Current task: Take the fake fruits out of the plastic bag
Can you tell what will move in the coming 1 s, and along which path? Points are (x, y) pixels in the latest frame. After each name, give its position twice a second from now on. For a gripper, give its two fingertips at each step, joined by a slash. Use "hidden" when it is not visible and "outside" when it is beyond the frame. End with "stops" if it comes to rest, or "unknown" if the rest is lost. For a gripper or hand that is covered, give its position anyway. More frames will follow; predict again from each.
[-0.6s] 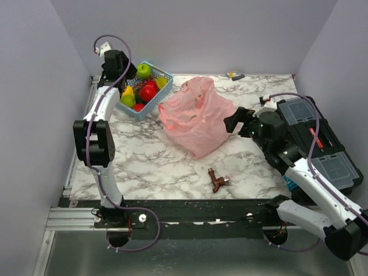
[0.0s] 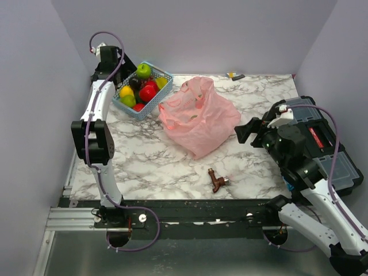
robot's left gripper: (117, 79)/(131, 68) (115, 83)/(132, 73) (91, 125)/(116, 131)
robot's right gripper: (236, 127)/(256, 128) (245, 124)/(265, 126) (268, 120)/(289, 122)

